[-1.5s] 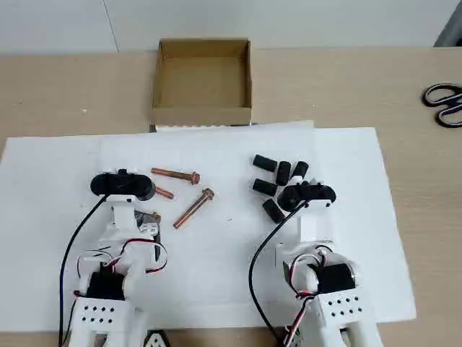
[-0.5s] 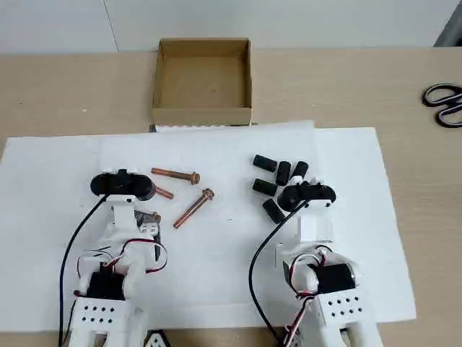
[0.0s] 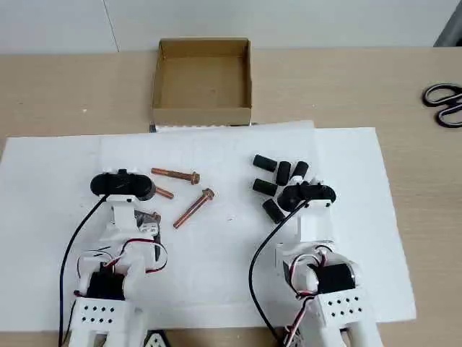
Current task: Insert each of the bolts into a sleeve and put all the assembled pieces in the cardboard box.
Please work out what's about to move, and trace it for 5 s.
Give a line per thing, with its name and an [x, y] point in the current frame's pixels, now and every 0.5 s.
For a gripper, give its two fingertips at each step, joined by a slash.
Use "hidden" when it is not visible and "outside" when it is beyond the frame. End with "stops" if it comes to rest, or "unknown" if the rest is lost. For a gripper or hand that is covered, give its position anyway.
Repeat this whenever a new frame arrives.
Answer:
left gripper: [137, 201]/[144, 202] [137, 201]/[144, 202] [137, 201]/[144, 202] [137, 201]/[144, 202] [150, 206]/[157, 207] [158, 209]/[165, 211] [149, 206]/[156, 208] [137, 184]/[145, 186] [144, 187]/[152, 188] [146, 191]/[153, 192] [145, 194]/[153, 195]
right gripper: [297, 205]/[289, 205] [297, 205]/[289, 205] [297, 205]/[289, 205] [297, 205]/[289, 205] [297, 205]/[289, 205] [297, 205]/[289, 205] [296, 204]/[289, 205] [306, 195]/[298, 194] [293, 196]/[284, 197] [283, 198]/[272, 201] [276, 199]/[262, 204]

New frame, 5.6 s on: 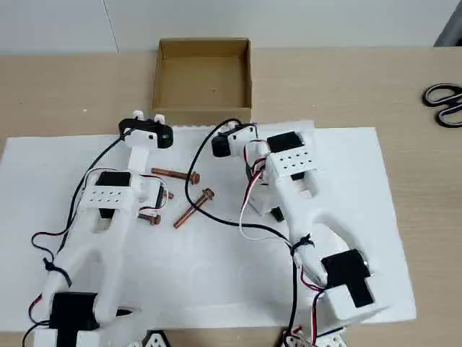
left gripper: [150, 197]/[158, 198] [150, 197]/[158, 198] [150, 197]/[158, 198] [150, 196]/[158, 198] [150, 196]/[158, 198] [155, 191]/[163, 193] [165, 169]/[176, 173] [181, 177]/[200, 186] [191, 179]/[211, 191] [195, 175]/[214, 187] [197, 181]/[219, 197]
right gripper: [278, 199]/[258, 207] [282, 200]/[261, 208] [282, 206]/[264, 215] [282, 207]/[269, 215] [285, 206]/[272, 213] [307, 202]/[294, 206] [343, 207]/[330, 208] [340, 223]/[326, 224] stops

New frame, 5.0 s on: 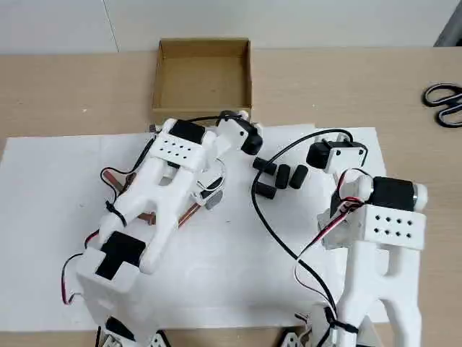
black sleeve: hidden hidden hidden hidden [308, 217] hidden hidden [253, 218] [242, 226] [234, 229] [233, 231]
copper bolt: [195, 208] [196, 207] [197, 207] [198, 206] [191, 202] [189, 186] [190, 161] [193, 171] [202, 189] [212, 200] [216, 206]
left gripper: [197, 181]/[219, 197] [198, 186]/[215, 199] [199, 190]/[212, 201] [199, 195]/[208, 203] [194, 187]/[203, 194] [190, 172]/[200, 176] [186, 152]/[199, 152] [180, 159]/[193, 155] [185, 176]/[199, 171] [195, 185]/[209, 181] [200, 189]/[215, 186]
right gripper: [341, 223]/[327, 224] [341, 223]/[327, 224] [341, 223]/[327, 224] [341, 223]/[327, 224] [322, 219]/[308, 224] [303, 221]/[290, 229] [284, 229]/[271, 238] [263, 218]/[249, 227] [247, 224]/[233, 233] [240, 227]/[226, 236] [238, 229]/[224, 238]

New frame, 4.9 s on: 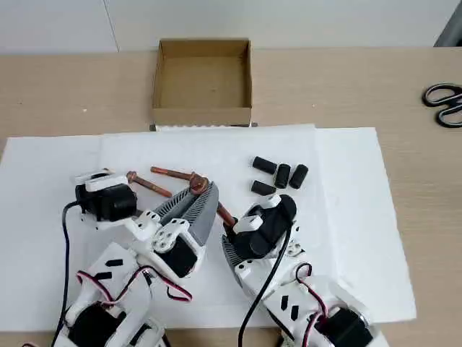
black sleeve: [232, 231] [233, 232] hidden hidden hidden hidden [276, 197] [267, 166] [243, 101] [227, 75] [224, 85]
copper bolt: [215, 204] [221, 214] [230, 236] [234, 237] [244, 229] [257, 214] [271, 198] hidden [238, 82] [225, 71] [223, 81]
left gripper: [199, 187]/[213, 184] [208, 198]/[222, 197] [219, 221]/[230, 227] [219, 221]/[236, 250] [202, 216]/[220, 248] [174, 210]/[188, 228] [147, 203]/[156, 208] [143, 202]/[150, 202] stops
right gripper: [238, 229]/[224, 238] [239, 229]/[224, 239] [240, 236]/[226, 245] [242, 235]/[228, 245] [250, 227]/[236, 236] [263, 213]/[249, 222] [276, 200]/[261, 207] [273, 164]/[258, 171] [250, 100]/[237, 105] [234, 74]/[221, 78] [232, 82]/[218, 86]

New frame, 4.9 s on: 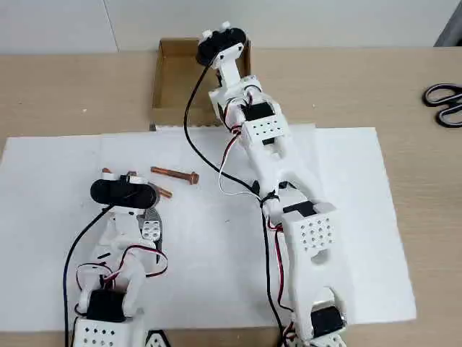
black sleeve: [224, 82] [227, 98] stops
copper bolt: [222, 78] [225, 92] stops
right gripper: [231, 82]/[218, 86] [238, 82]/[219, 88] [253, 122]/[235, 127] [257, 158]/[238, 170] [263, 177]/[245, 193] [265, 178]/[248, 195] [266, 178]/[251, 196] [266, 179]/[254, 197] [266, 181]/[258, 196] [266, 177]/[260, 189] [272, 158]/[261, 166]

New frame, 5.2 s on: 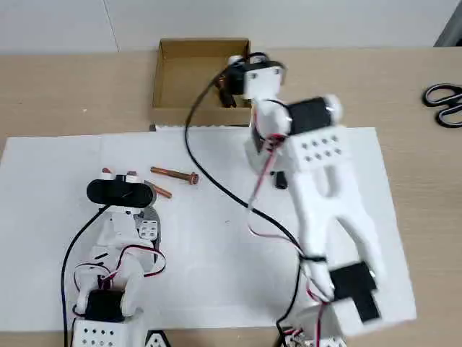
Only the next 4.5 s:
copper bolt: [175, 175] [175, 175] [175, 175] [175, 175] [175, 175] [175, 175] [176, 173] [183, 170] [181, 160] [173, 147]
left gripper: [142, 200]/[149, 201] [144, 196]/[152, 197] [155, 170]/[164, 174] [164, 155]/[172, 164] [169, 158]/[174, 171] [175, 161]/[176, 179] [179, 165]/[178, 180] [186, 165]/[184, 175] [185, 153]/[187, 163] [178, 138]/[185, 147]
right gripper: [276, 149]/[263, 155] [322, 193]/[308, 193] [331, 205]/[317, 203] [336, 214]/[322, 211] [335, 218]/[321, 215] [333, 223]/[320, 219] [332, 224]/[319, 221] [332, 223]/[318, 220] [332, 217]/[318, 216] [332, 209]/[317, 210]

